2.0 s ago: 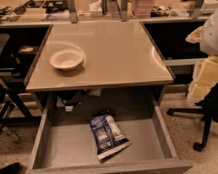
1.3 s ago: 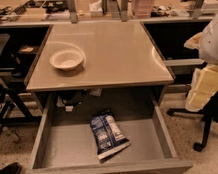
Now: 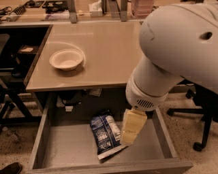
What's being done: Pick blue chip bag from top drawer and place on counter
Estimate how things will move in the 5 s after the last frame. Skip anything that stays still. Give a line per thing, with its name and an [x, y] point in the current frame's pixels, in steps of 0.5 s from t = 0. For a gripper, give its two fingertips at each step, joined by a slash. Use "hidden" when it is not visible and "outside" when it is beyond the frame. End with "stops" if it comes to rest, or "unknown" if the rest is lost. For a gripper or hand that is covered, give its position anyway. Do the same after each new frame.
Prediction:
robot gripper: [126, 144]/[130, 86] [120, 148]/[127, 95] [115, 152]/[124, 103] [111, 155]/[122, 110] [109, 157]/[121, 111] [103, 154]/[116, 112] [98, 149]/[114, 111] [96, 147]/[114, 111] [96, 148]/[115, 112] [93, 146]/[115, 114] [93, 145]/[114, 117]

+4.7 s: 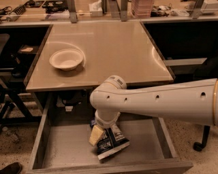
blue chip bag: [108, 134] [108, 134] [108, 134] [108, 134] [109, 132] [111, 127] [116, 121] [124, 112] [130, 99] [132, 84] [128, 71]
robot gripper: [92, 145]/[115, 115] [94, 145]/[114, 118] [96, 145]/[113, 121] [98, 144]/[112, 125] [100, 139]/[109, 130] [102, 135]/[110, 126] [108, 128]/[115, 119] [115, 119]/[122, 110] [121, 106]/[128, 97] [122, 91]/[130, 82] [118, 78]/[126, 68]

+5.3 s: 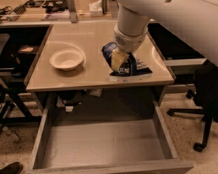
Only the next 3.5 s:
blue chip bag: [125, 63] [120, 58] [122, 57] [123, 58] [123, 61] [123, 61] [124, 61] [123, 63]
robot gripper: [115, 69]/[123, 60] [110, 65]/[119, 56] [112, 64]/[121, 55] [114, 64]/[123, 56] [114, 66]/[123, 58] [114, 66]/[123, 58] [115, 66]/[126, 56] [109, 69]/[134, 49]

